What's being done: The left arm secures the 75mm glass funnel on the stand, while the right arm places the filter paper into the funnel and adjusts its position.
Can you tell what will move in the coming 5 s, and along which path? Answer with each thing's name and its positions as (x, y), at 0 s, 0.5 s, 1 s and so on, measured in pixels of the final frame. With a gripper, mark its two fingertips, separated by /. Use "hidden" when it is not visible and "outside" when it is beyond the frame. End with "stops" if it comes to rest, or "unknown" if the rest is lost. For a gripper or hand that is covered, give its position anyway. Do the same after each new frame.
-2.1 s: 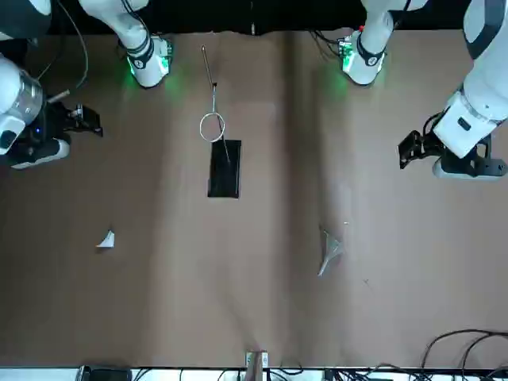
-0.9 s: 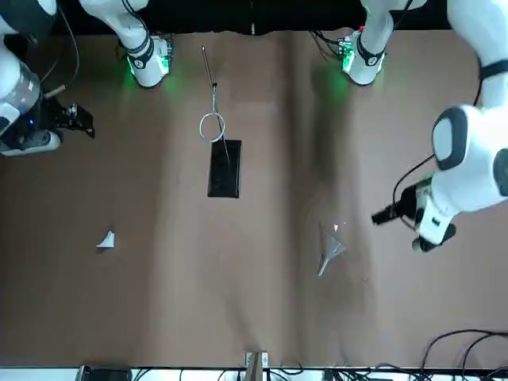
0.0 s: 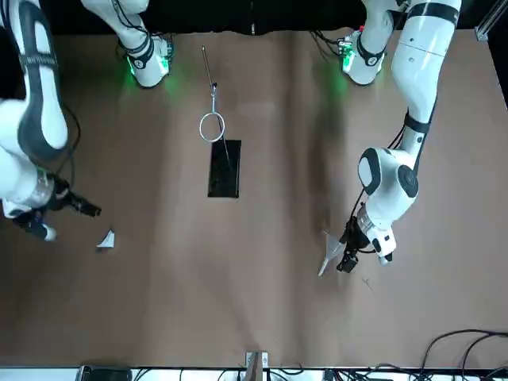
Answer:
clear glass funnel: (330, 250) (330, 250) (330, 250) (330, 252) (329, 253) (329, 255) (328, 257) (328, 259) (330, 263) (333, 262) (323, 240)
folded white filter paper: (107, 240) (107, 240) (107, 240) (107, 240) (107, 240) (107, 241) (107, 241) (108, 241) (109, 237) (116, 219) (133, 193)
left gripper: (98, 215)/(101, 210) (98, 252)/(103, 245) (96, 259)/(90, 236) (99, 257)/(95, 238) (103, 255)/(99, 240) (106, 254)/(103, 241) (107, 251)/(104, 242) (107, 249)/(105, 243) (109, 244)/(106, 240) (118, 226)/(115, 222) (136, 202)/(134, 198)
right gripper: (339, 270)/(341, 242) (340, 270)/(342, 241) (337, 266)/(339, 241) (337, 264)/(338, 244) (337, 262)/(338, 248) (337, 261)/(337, 251) (337, 261)/(337, 253) (337, 261)/(337, 256) (339, 264)/(339, 260) (343, 263)/(342, 259) (332, 239)/(329, 235)

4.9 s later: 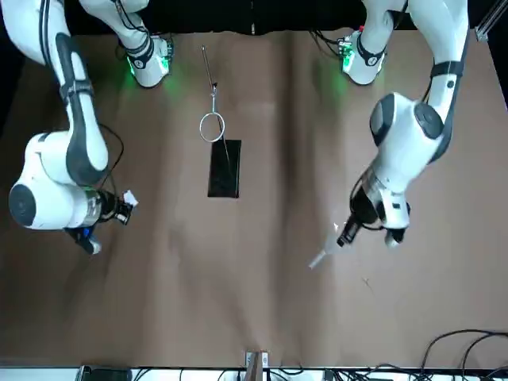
clear glass funnel: (329, 246) (304, 222) (280, 197) (287, 185) (288, 181) (290, 185) (285, 182) (269, 171) (251, 157) (242, 131) (233, 116)
folded white filter paper: (129, 200) (142, 178) (147, 166) (154, 160) (161, 156) (164, 155) (162, 158) (151, 171) stops
left gripper: (132, 208)/(129, 205) (146, 187)/(144, 183) (152, 176)/(149, 172) (159, 169)/(157, 165) (165, 165)/(163, 161) (168, 164)/(165, 160) (165, 167)/(162, 163) (153, 179)/(151, 175) stops
right gripper: (340, 245)/(337, 241) (310, 219)/(307, 216) (283, 191)/(280, 188) (287, 179)/(284, 176) (286, 173)/(283, 171) (286, 176)/(283, 174) (279, 173)/(276, 170) (262, 159)/(259, 157) (246, 142)/(243, 139) (237, 114)/(233, 111) (228, 98)/(224, 97)

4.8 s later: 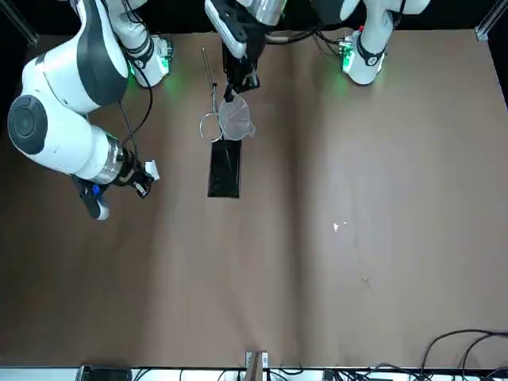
clear glass funnel: (235, 119) (229, 112) (227, 114) (225, 116) (224, 118) (213, 126) stops
right gripper: (230, 101)/(226, 99) (224, 94)/(220, 93) (222, 97)/(218, 95) (220, 100)/(216, 99) (219, 102)/(215, 101) (222, 107)/(216, 102) (241, 124)/(225, 105) (296, 162)/(272, 141) (333, 186)/(321, 169) (373, 208)/(368, 195) (390, 213)/(385, 201)

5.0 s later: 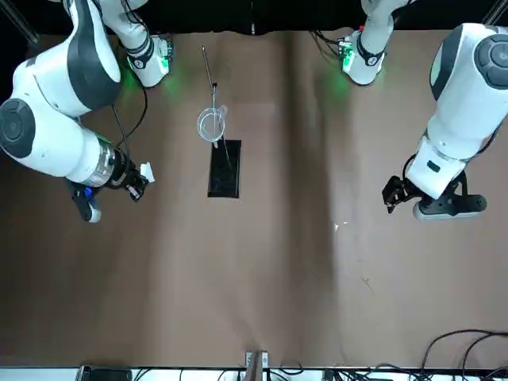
folded white filter paper: (146, 173) (164, 166) (184, 155) (199, 140) (204, 129) (206, 127) (208, 132) (208, 131) (209, 130) (209, 128) (210, 126)
left gripper: (148, 182)/(146, 178) (167, 175)/(164, 171) (187, 165)/(184, 161) (203, 149)/(200, 145) (211, 138)/(207, 134) (214, 135)/(210, 131) (217, 140)/(213, 136) (218, 139)/(213, 135) (219, 139)/(213, 134) (220, 136)/(213, 132) (221, 130)/(214, 130)
right gripper: (390, 213)/(385, 201) (427, 200)/(424, 189) (440, 179)/(438, 169) (435, 166)/(434, 157) (433, 159)/(431, 150) (430, 151)/(429, 142) (425, 150)/(423, 141) stops

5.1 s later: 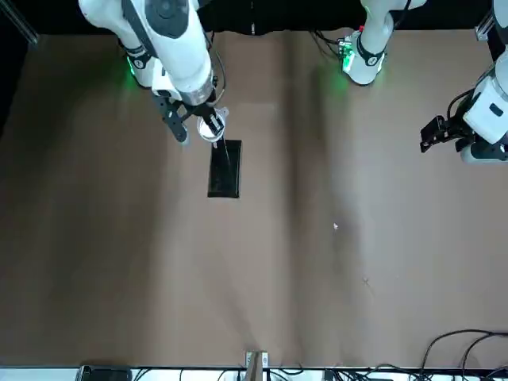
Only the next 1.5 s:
left gripper: (221, 129)/(214, 130) (171, 161)/(171, 156) (120, 182)/(123, 176) (89, 179)/(91, 173)

